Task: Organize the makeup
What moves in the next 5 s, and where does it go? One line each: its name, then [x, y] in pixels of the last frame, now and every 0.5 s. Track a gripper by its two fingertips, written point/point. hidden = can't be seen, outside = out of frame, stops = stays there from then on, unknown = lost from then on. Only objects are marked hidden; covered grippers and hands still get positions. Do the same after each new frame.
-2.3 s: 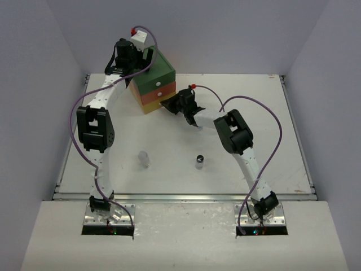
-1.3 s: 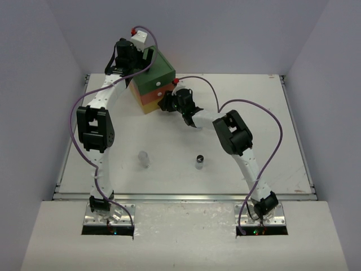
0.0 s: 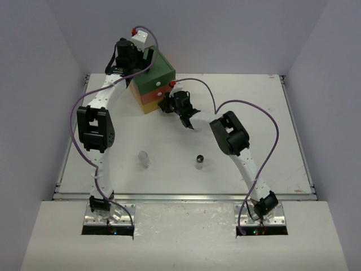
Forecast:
yellow drawer: [153, 96] [159, 104] [163, 111] stops
clear plastic bottle: [144, 159] [144, 159] [144, 159] [144, 159] [144, 159] [144, 159] [148, 144] [160, 110] hidden hidden hidden
robot's left gripper: [133, 54]/[150, 62] [133, 54]/[150, 61] [133, 54]/[150, 62] [133, 55]/[150, 62] [122, 70]/[139, 78] [123, 75]/[140, 82] [124, 78]/[139, 85] [135, 77]/[143, 93] [154, 92]/[160, 109] [158, 102]/[160, 107] [160, 106]/[163, 111]
robot's right gripper: [160, 103]/[161, 103] [166, 116]/[168, 116] [165, 126]/[172, 122] [159, 131]/[163, 120] [144, 167]/[144, 152] [142, 162]/[144, 150] [141, 159]/[142, 153] [158, 109]/[161, 107] [155, 100]/[158, 100] [156, 95]/[159, 95] [193, 95]/[208, 96]

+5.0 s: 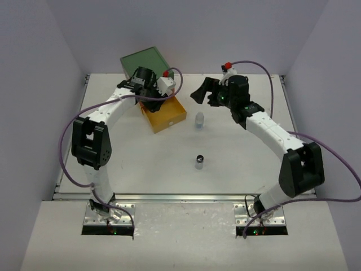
clear bottle with bluish base: [199, 121] [199, 121] [199, 121] [198, 119] [192, 108] hidden hidden hidden [164, 115] stops
robot's left gripper: [159, 105]/[162, 110] [157, 104]/[167, 116] [163, 93]/[174, 104] [164, 97]/[174, 108] [173, 94]/[178, 110] [175, 96]/[179, 109] [169, 101]/[172, 107] [159, 106]/[166, 115] [162, 94]/[172, 106] [157, 83]/[169, 94] [154, 84]/[166, 95]
robot's right gripper: [191, 95]/[206, 97] [194, 114]/[211, 109] [192, 121]/[205, 115] [196, 118]/[202, 115] [182, 97]/[186, 95] [172, 96]/[175, 96] [179, 100]/[191, 101] [196, 129]/[211, 125] [189, 160]/[203, 149] [192, 169]/[206, 158] [197, 162]/[201, 158]

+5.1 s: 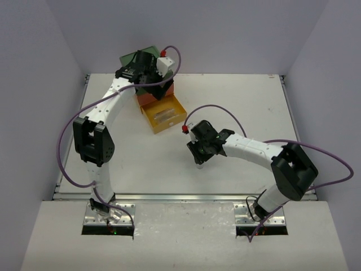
yellow drawer: [164, 113] [159, 111] [159, 111] [159, 111] [159, 111] [159, 111] [158, 110] [155, 106] [149, 95] stops
clear plastic bottle: [167, 119] [163, 117] [163, 117] [163, 117] [162, 116] [162, 116] [161, 115] [159, 113] hidden hidden hidden
clear bottle with bluish base: [164, 114] [160, 112] [160, 112] [160, 112] [160, 112] [160, 112] [159, 111] [157, 110] hidden hidden hidden
small bottle with black cap: [199, 162] [177, 129] [156, 110] [154, 104] [157, 101] [157, 102] [154, 103] [153, 102] hidden hidden hidden
robot's left gripper: [153, 84]/[166, 95] [135, 66]/[151, 75] [132, 54]/[150, 61] [129, 55]/[147, 61] [130, 58]/[148, 64] [129, 58]/[146, 64] [125, 57]/[143, 62] [125, 59]/[142, 63] stops
robot's right gripper: [197, 162]/[201, 159] [176, 127]/[180, 124] [157, 106]/[160, 105] [153, 102]/[156, 102] [156, 102]/[166, 101] [165, 98]/[174, 96] [173, 129]/[177, 131] [162, 117]/[166, 119] [154, 102]/[158, 106] [154, 98]/[159, 103] [167, 104]/[178, 112]

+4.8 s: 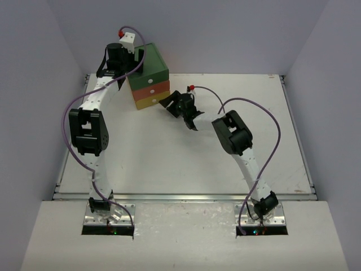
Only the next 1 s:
robot's left gripper: [127, 59]/[144, 64] [126, 57]/[144, 61] [72, 71]/[95, 72]
robot's right gripper: [160, 101]/[167, 107] [188, 105]/[202, 108] [243, 123]/[259, 132]

